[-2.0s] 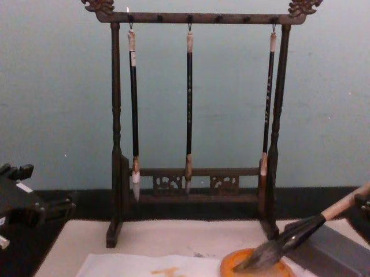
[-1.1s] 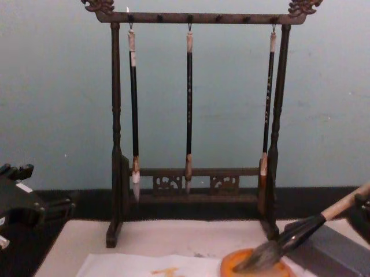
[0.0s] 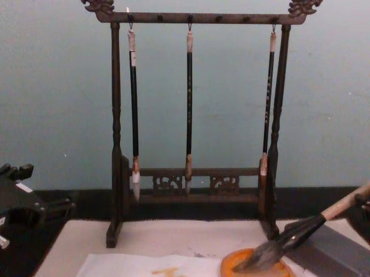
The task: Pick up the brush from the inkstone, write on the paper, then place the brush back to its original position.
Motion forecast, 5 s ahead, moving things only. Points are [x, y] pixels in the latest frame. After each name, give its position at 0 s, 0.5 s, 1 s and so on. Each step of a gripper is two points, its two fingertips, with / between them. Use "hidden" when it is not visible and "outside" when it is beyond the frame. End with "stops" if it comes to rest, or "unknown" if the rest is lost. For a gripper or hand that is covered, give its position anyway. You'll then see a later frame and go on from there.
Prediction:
large calligraphy brush with wooden handle: [314, 223] [314, 223] [314, 223] [314, 223] [314, 223] [314, 223] [314, 223] [314, 223] [314, 223] [314, 222] [313, 215]
robot's right gripper: [355, 199]/outside [355, 199]/outside [356, 200]/outside [364, 203]/outside [359, 192]/outside [344, 180]/outside [328, 182]/[358, 211] [322, 179]/[351, 208] [323, 181]/[349, 206] [330, 187]/[343, 200] [335, 191]/[341, 197]

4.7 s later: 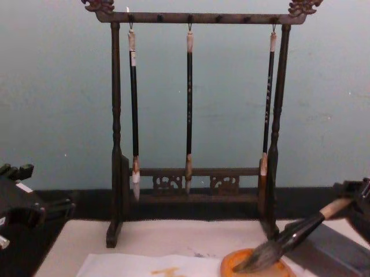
large calligraphy brush with wooden handle: [314, 222] [312, 210] [311, 199] [308, 184] [299, 163] [285, 171] [278, 196] [280, 219] [274, 228] [269, 232] [270, 236]
robot's right gripper: [333, 190]/[341, 198] [335, 191]/[341, 197] [332, 180]/[338, 186] [322, 145]/[328, 150] [307, 119]/[313, 121] [283, 123]/[288, 122] [271, 144]/[275, 140] [273, 171]/[276, 166] [265, 175]/[269, 169] [261, 183]/[265, 177] [261, 190]/[265, 184]

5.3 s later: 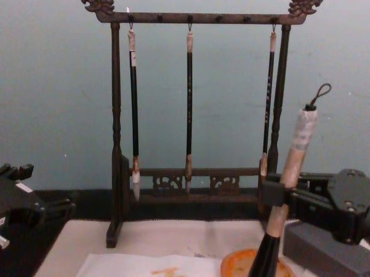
large calligraphy brush with wooden handle: [272, 238] [285, 244] [304, 244] [322, 242] [328, 220] [330, 193] [331, 163] [328, 158] [324, 181] [321, 195] [317, 207]
robot's right gripper: [264, 190]/[268, 184] [275, 198]/[279, 191] [295, 197]/[299, 189] [314, 194]/[318, 187] [326, 193]/[330, 185] [329, 167]/[332, 160] [335, 112]/[339, 111] [338, 115]/[342, 119] [339, 145]/[342, 152] [336, 163]/[339, 170] [334, 177]/[337, 183]

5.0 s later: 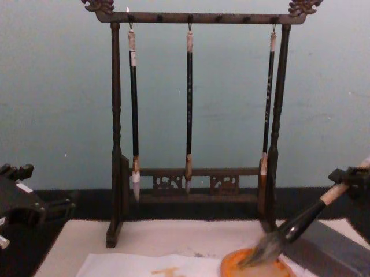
large calligraphy brush with wooden handle: [317, 207] [314, 214] [314, 217] stops
robot's right gripper: [334, 177]/[337, 183] [332, 184]/[335, 191] [332, 183]/[335, 190] [327, 174]/[337, 196] [325, 168]/[341, 203] [335, 168]/[354, 203] [346, 182]/outside [317, 194]/[363, 178] stops

